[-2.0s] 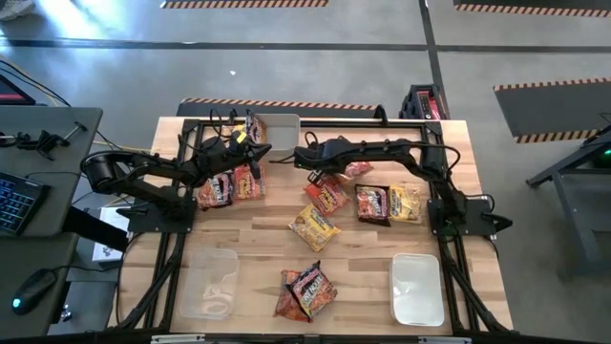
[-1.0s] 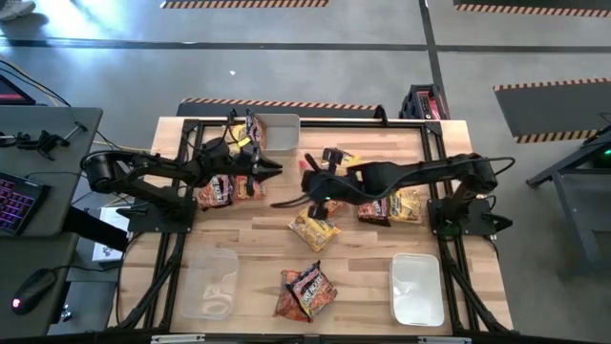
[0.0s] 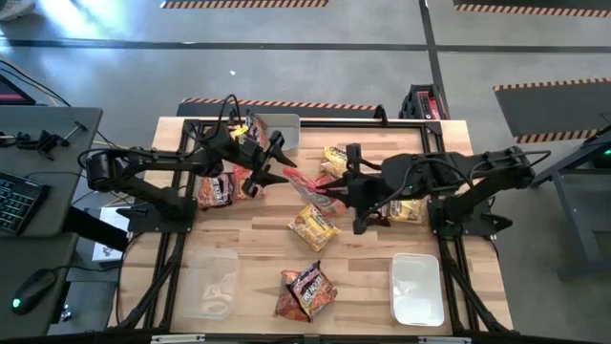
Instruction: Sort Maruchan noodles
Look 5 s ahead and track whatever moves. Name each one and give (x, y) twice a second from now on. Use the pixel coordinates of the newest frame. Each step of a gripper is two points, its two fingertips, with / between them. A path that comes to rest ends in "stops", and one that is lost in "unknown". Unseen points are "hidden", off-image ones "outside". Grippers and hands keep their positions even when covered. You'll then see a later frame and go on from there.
red Maruchan noodle packet: (311, 191) (311, 190) (310, 189) (309, 189) (313, 182) (315, 175) (314, 173) (313, 172) (306, 175) (281, 192) (281, 204)
robot's left gripper: (296, 168)/(289, 181) (295, 176)/(287, 189) (298, 174)/(289, 187) (298, 175)/(291, 186) (297, 176)/(294, 182) (303, 164)/(302, 169) (302, 163)/(302, 168) (302, 163)/(301, 168) (301, 164)/(301, 169) (301, 165)/(300, 170) (288, 181)/(288, 186)
robot's right gripper: (319, 188)/(319, 188) (317, 185)/(317, 185) (314, 177)/(314, 177) (309, 175)/(309, 175) (312, 161)/(312, 159) (327, 157)/(335, 139) (316, 169)/(320, 151) (308, 176)/(310, 159) (309, 175)/(311, 166) (310, 172)/(311, 167) (312, 174)/(312, 172)

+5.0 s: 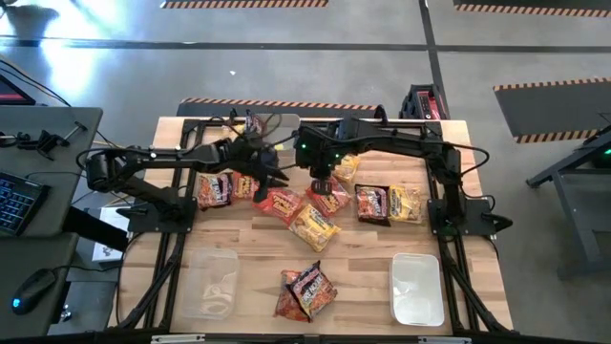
red Maruchan noodle packet: (281, 204) (281, 204) (281, 204) (281, 204) (283, 204) (287, 203) (297, 203) (303, 197) (305, 191) stops
red Maruchan noodle packet: (327, 196) (327, 196) (327, 196) (327, 196) (327, 196) (328, 195) (332, 193) (338, 188) stops
robot's left gripper: (288, 181)/(288, 186) (269, 192)/(268, 201) (252, 197)/(253, 208) (254, 195)/(255, 207) (255, 197)/(256, 208) (263, 208)/(263, 208) (275, 215)/(275, 215) (290, 206)/(290, 206) (294, 202)/(294, 202) stops
robot's right gripper: (312, 174)/(312, 172) (313, 180)/(313, 180) (324, 178)/(324, 178) (324, 177)/(324, 177) (324, 176)/(324, 176) (324, 176)/(324, 176) (322, 188)/(323, 179) (313, 208)/(318, 191) (307, 202)/(308, 185) stops

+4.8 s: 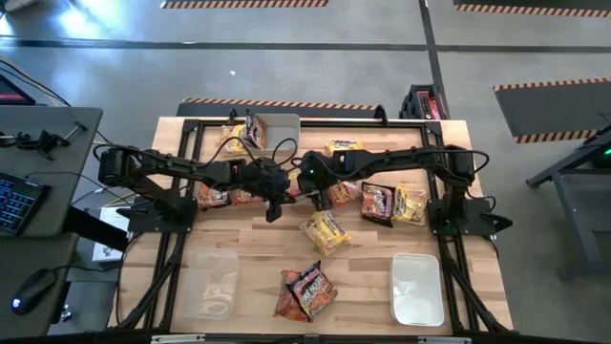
red Maruchan noodle packet: (306, 187) (306, 187) (306, 188) (309, 191) (331, 214) (381, 274) (417, 296) (419, 302) (422, 307) stops
robot's left gripper: (295, 201)/(295, 201) (295, 201)/(295, 201) (293, 200)/(293, 200) (284, 186)/(284, 186) (274, 159)/(274, 159) (276, 162)/(276, 162) (280, 164)/(280, 164) stops
robot's right gripper: (307, 196)/(304, 179) (307, 201)/(305, 186) (306, 196)/(305, 191) (306, 196)/(305, 192) (334, 217)/(334, 211) (387, 280)/(388, 274) (419, 302)/(420, 296) (414, 311)/(414, 304) (421, 314)/(422, 308) (436, 317)/(436, 310) (423, 315)/(423, 308)

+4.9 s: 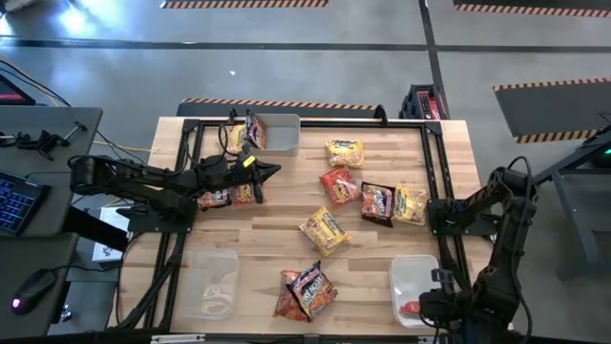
red Maruchan noodle packet: (424, 310) (417, 306) (410, 302) (407, 299) (410, 301) (409, 303) (409, 305) (409, 306) (410, 308) stops
robot's right gripper: (426, 315)/(425, 308) (416, 312)/(416, 306) (408, 310)/(409, 303) (405, 304)/(406, 298) (410, 307)/(411, 301) (410, 310)/(411, 304) (408, 312)/(409, 305) (407, 312)/(408, 306) (406, 315)/(406, 307) (413, 322)/(413, 307) (418, 327)/(419, 312)

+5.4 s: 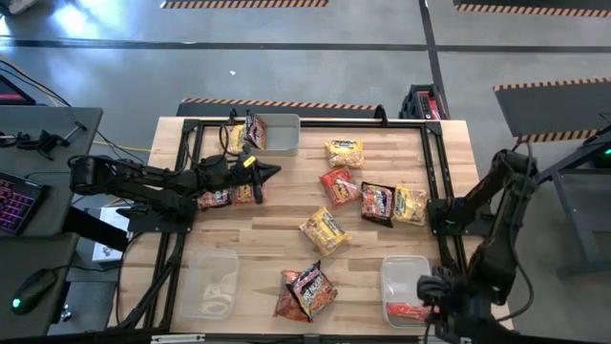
yellow Maruchan noodle packet: (325, 232) (325, 232) (325, 232) (325, 232) (325, 233) (325, 233) (323, 229) (319, 223) (315, 220) (309, 224) (311, 236)
robot's left gripper: (282, 168)/(282, 168) (283, 176)/(283, 176) (286, 189)/(286, 189) (305, 207)/(305, 211) (320, 214)/(322, 220) (323, 218)/(323, 220) (320, 219)/(320, 219) (323, 210)/(323, 210) (311, 207)/(311, 207) (310, 210)/(310, 210) (317, 201)/(317, 201)
robot's right gripper: (423, 320)/(423, 307) (378, 248)/(378, 248) (337, 223)/(337, 223) (337, 207)/(337, 207) (338, 206)/(338, 206) (338, 206)/(338, 206) (347, 211)/(346, 205) (343, 207)/(339, 194) (334, 203)/(334, 193) (324, 211)/(323, 206) (314, 216)/(312, 214)

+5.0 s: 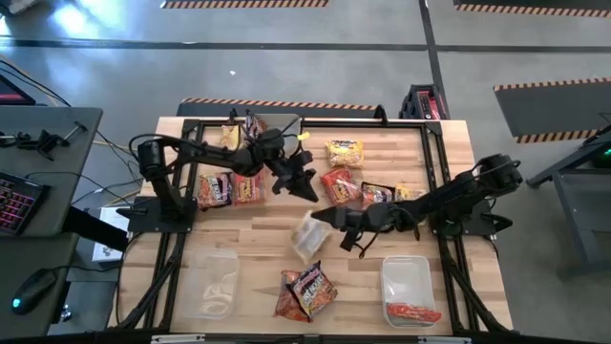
yellow Maruchan noodle packet: (311, 236) (308, 241) (308, 241) (308, 241) (309, 241) (306, 241) (316, 219) (314, 181) (305, 184) (301, 195) (303, 193)
robot's left gripper: (317, 201)/(317, 201) (310, 210)/(310, 211) (302, 221)/(302, 227) (302, 221)/(303, 228) (305, 227)/(306, 233) (305, 226)/(305, 226) (314, 207)/(314, 207) (313, 168)/(313, 168) (307, 149)/(307, 149) (302, 163)/(302, 163) (290, 202)/(289, 209)
robot's right gripper: (314, 216)/(312, 214) (322, 202)/(321, 193) (329, 204)/(329, 200) (327, 204)/(327, 201) (326, 203)/(327, 200) (334, 202)/(335, 199) (342, 196)/(344, 192) (338, 191)/(344, 179) (323, 183)/(326, 172) (308, 193)/(309, 180) (326, 190)/(330, 176)

